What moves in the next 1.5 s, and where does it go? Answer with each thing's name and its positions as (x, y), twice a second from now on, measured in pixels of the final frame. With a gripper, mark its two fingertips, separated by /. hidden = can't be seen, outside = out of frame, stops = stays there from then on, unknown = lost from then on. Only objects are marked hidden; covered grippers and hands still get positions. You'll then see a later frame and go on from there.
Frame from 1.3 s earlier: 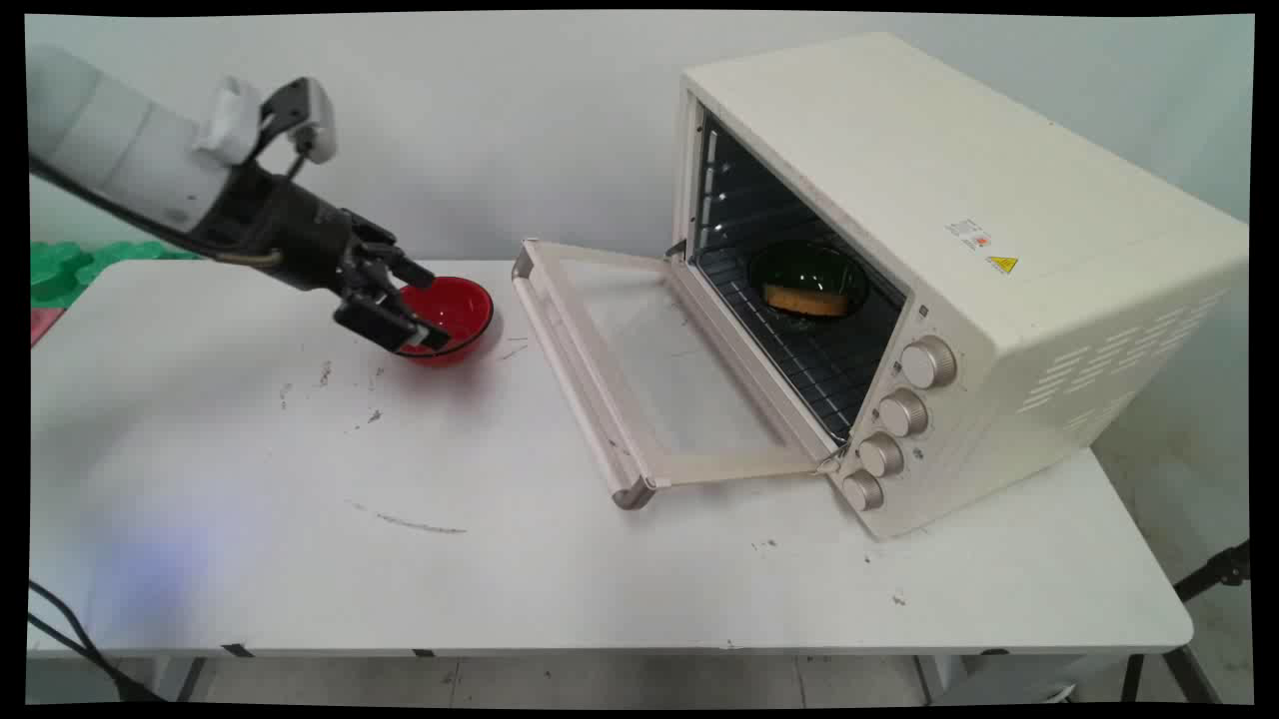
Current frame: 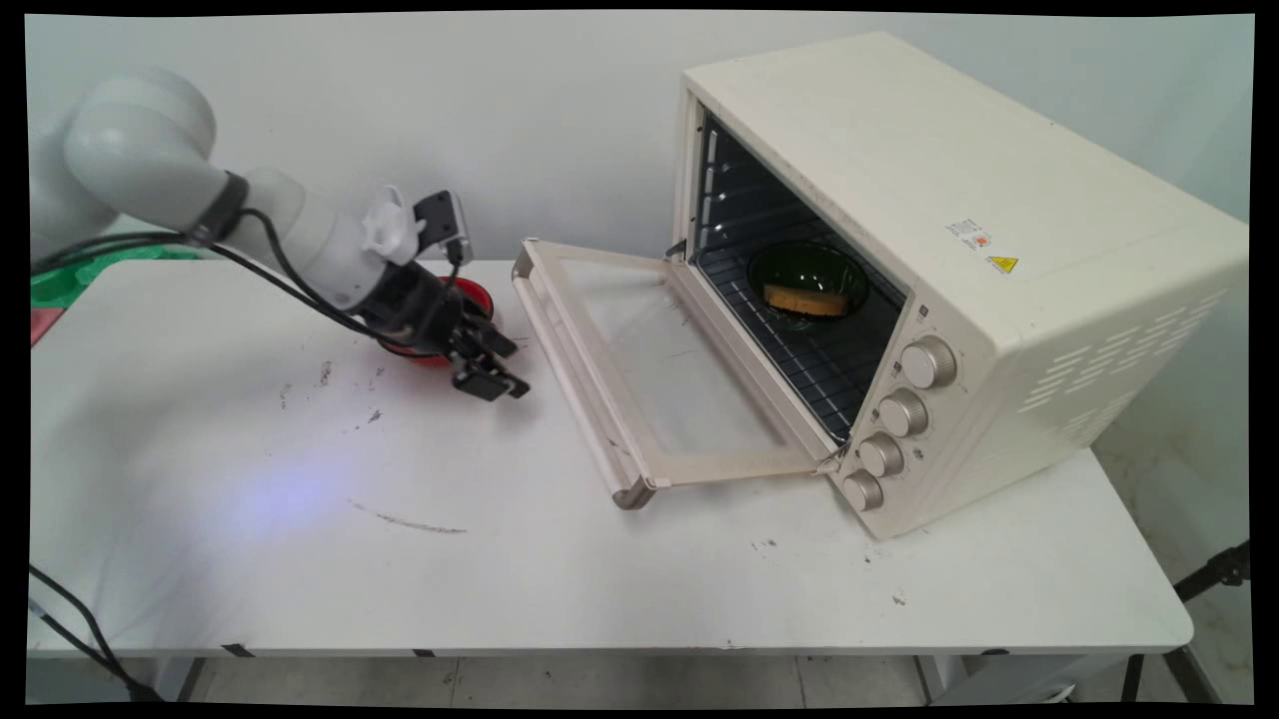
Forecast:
glass oven door: (661, 364) (662, 362) (680, 336) (713, 298)
robot gripper: (526, 391)/(516, 350) (558, 379)/(556, 372) (599, 329)/(597, 323) (621, 256)/(620, 250)

